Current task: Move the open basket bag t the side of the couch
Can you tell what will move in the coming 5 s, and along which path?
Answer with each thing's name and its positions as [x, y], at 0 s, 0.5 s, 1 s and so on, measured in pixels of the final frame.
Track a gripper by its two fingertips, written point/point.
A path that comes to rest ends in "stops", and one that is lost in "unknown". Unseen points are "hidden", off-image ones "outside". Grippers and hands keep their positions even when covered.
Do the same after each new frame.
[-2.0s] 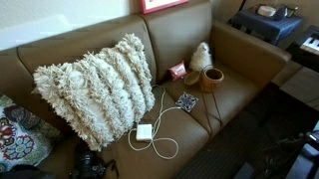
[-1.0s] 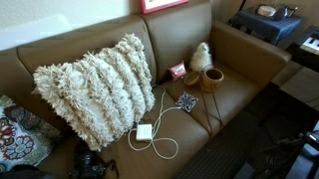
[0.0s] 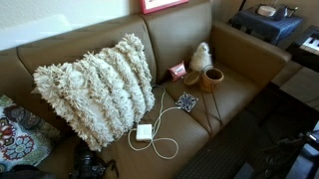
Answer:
gripper: outside outside outside outside outside outside outside/[273, 2] [247, 16]/[230, 19] [260, 50]/[244, 52] [265, 62]/[248, 64] [250, 48]/[235, 50]

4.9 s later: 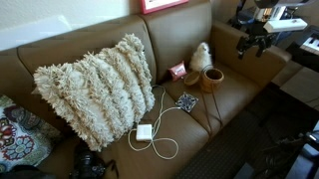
gripper: [257, 56]/[241, 58] [235, 34]/[220, 36] [232, 38]/[218, 40] [243, 51]/[229, 53] [250, 63]/[236, 65] [248, 65]/[234, 67] [238, 61]/[225, 62] [237, 61]/[224, 63] [246, 67]/[233, 68] [249, 67]/[235, 69] [256, 77]/[242, 78]

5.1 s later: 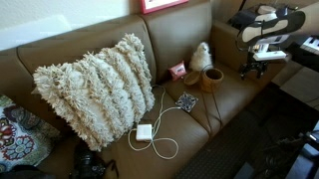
gripper: [257, 78]/[243, 80] [257, 76]/[244, 77] [256, 76]/[242, 78] [250, 86]/[237, 88] [246, 79]/[233, 81] [242, 73]/[229, 75] [244, 70]/[231, 73] [239, 76]/[229, 81] [237, 74]/[227, 81] [240, 71]/[230, 78] [235, 68]/[225, 75]

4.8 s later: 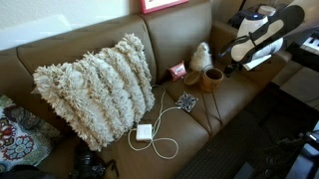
woven basket bag with lid and strap: [208, 80] [209, 80] [210, 80] [218, 82] [221, 84] [222, 87] [222, 88] [222, 92] [222, 93] [220, 96] [219, 96]
gripper: [238, 70]/[228, 76] [232, 68]/[222, 75] [233, 71]/[223, 78] [240, 74]/[232, 81] [237, 73]/[229, 80] [234, 73]/[226, 80] [234, 74]/[226, 81] [232, 81]/[223, 88] [230, 83]/[222, 90] [227, 85]/[223, 89] [224, 85]/[223, 87]

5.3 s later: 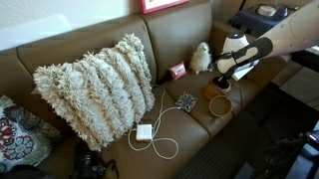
woven basket bag with lid and strap: [218, 96] [218, 93] [218, 90] [218, 90] [216, 88] [215, 88] [214, 87] [213, 86] [210, 83] [206, 80] [206, 81]
gripper: [224, 84]/[222, 86] [223, 81]/[221, 82] [224, 75]/[219, 79] [226, 73]/[218, 79] [223, 76]/[220, 78] [221, 75]/[220, 76] [220, 73]/[219, 75] [219, 71]/[217, 73] [212, 67]/[210, 69] stops

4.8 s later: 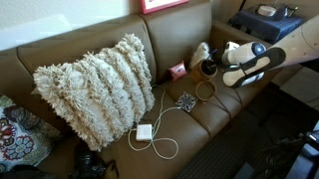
woven basket bag with lid and strap: [205, 79] [208, 86] [210, 88] [210, 88] [211, 88] [212, 88] [213, 87] [213, 87] [213, 86] [213, 86] [210, 83]
gripper: [210, 65]/[208, 66] [211, 71]/[209, 72] [208, 73]/[207, 75] [208, 73]/[207, 75] [208, 70]/[207, 72] [214, 74]/[213, 75] [218, 75]/[217, 76] [222, 77]/[220, 78] [224, 79]/[222, 79] [225, 79]/[223, 80] [220, 76]/[218, 77]

